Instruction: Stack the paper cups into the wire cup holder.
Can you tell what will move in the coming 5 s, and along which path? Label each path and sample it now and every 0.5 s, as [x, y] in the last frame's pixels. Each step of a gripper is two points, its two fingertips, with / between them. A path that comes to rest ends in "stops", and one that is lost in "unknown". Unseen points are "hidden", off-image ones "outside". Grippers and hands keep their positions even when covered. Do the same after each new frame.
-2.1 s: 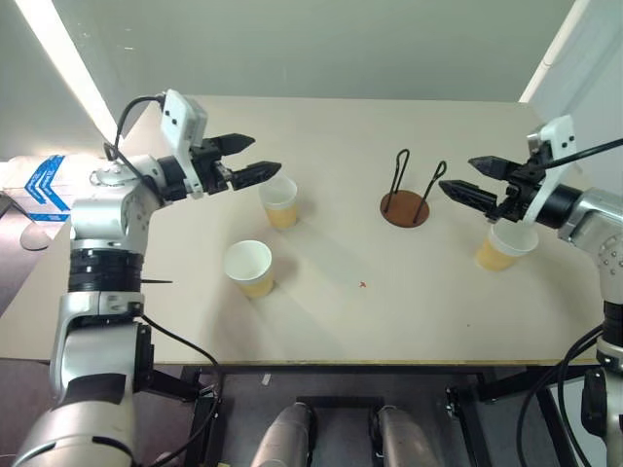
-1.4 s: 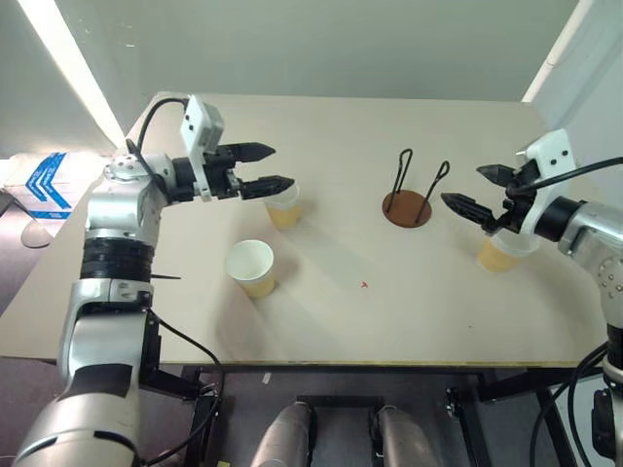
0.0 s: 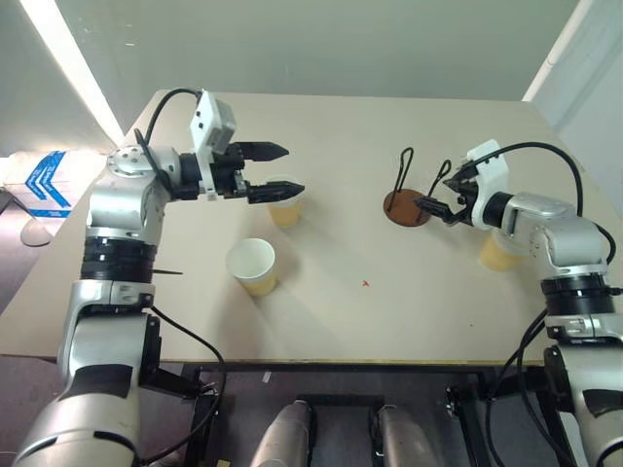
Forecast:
wire cup holder with brown base: [410, 193] [408, 194] [400, 204] [372, 243] [362, 268] stops
yellow paper cup: [251, 268] [251, 268] [251, 268] [251, 268] [251, 268] [251, 268] [251, 268] [251, 268] [256, 266] [279, 242] [304, 173]
left gripper: [289, 152]/[305, 188] [291, 155]/[306, 190] [294, 163]/[306, 200] [300, 187]/[304, 230] [302, 190]/[307, 232] [298, 197]/[303, 241] [282, 218]/[283, 269] [261, 249]/[258, 298] [266, 259]/[264, 300] [279, 254]/[286, 264] [300, 185]/[310, 196]
right gripper: [443, 182]/[414, 200] [437, 183]/[414, 196] [425, 195]/[411, 201] [392, 233]/[388, 239] [384, 260]/[380, 271] [413, 264]/[404, 296] [443, 235]/[431, 268] [446, 231]/[436, 264] [445, 230]/[434, 264] [444, 222]/[432, 257] [446, 225]/[436, 264]

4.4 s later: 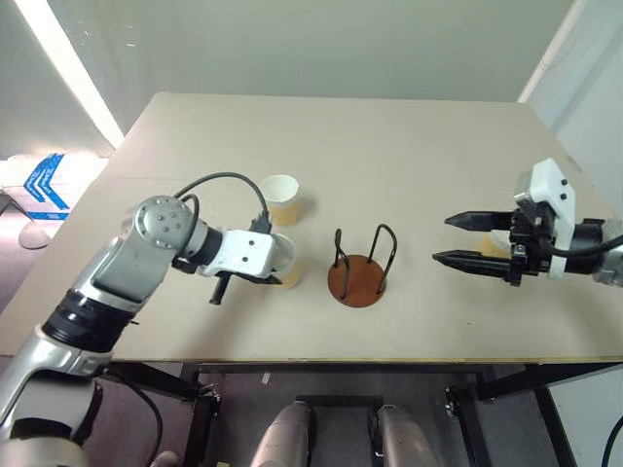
yellow paper cup: [275, 260] [293, 170] [349, 183] [361, 219] [368, 224] [364, 266] stops
yellow paper cup: [508, 243] [508, 243] [517, 247] [517, 247] [517, 247] [517, 247] [517, 247] [517, 247] [510, 244] [433, 196] [394, 216]
left gripper: [276, 271]/[282, 282] [290, 183]/[300, 193] [342, 195]/[352, 207] [350, 219]/[360, 242] [358, 225]/[367, 247] [384, 233]/[362, 265] [375, 168]/[363, 221] [334, 181]/[339, 228] [328, 189]/[334, 233] [313, 198]/[311, 245] [297, 207]/[296, 254]
right gripper: [444, 221]/[432, 256] [442, 225]/[433, 264] [461, 227]/[448, 268] [465, 225]/[448, 264] [474, 216]/[456, 256] [491, 202]/[469, 242] [517, 228]/[494, 257] [514, 235]/[503, 267] [514, 246]/[504, 258] [445, 205]/[430, 224] [405, 225]/[396, 242]

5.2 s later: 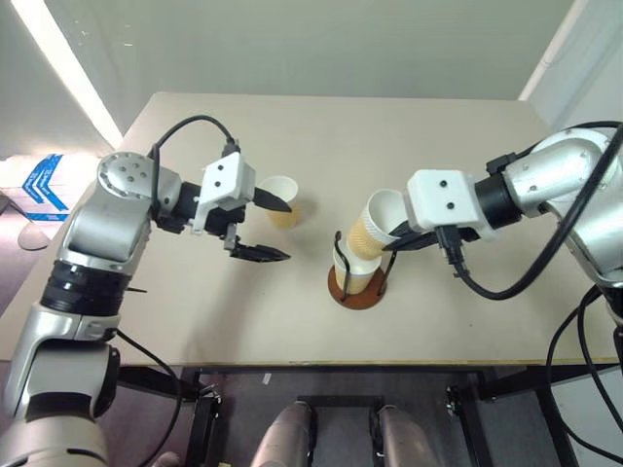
yellow paper cup: [379, 224] [369, 242] [363, 255] stops
yellow paper cup: [280, 200] [280, 200] [280, 200] [281, 201] [282, 202] [311, 188] [346, 170] [368, 201] [369, 227] [370, 241] [370, 251]
left gripper: [291, 210]/[290, 257] [290, 205]/[291, 251] [286, 195]/[287, 233] [285, 194]/[283, 217] [288, 207]/[286, 221] [312, 198]/[314, 208] [341, 180]/[345, 193] [359, 206]/[363, 222] [364, 227]/[360, 245] [378, 216]/[358, 249] [357, 185]/[343, 231]
right gripper: [389, 233]/[383, 249] [381, 221]/[378, 252] [398, 180]/[391, 231] [428, 169]/[409, 214] [431, 166]/[411, 211] [441, 179]/[424, 230] [450, 206]/[439, 261] [456, 214]/[445, 270] [465, 216]/[451, 271] [468, 216]/[454, 271] [482, 201]/[463, 243]

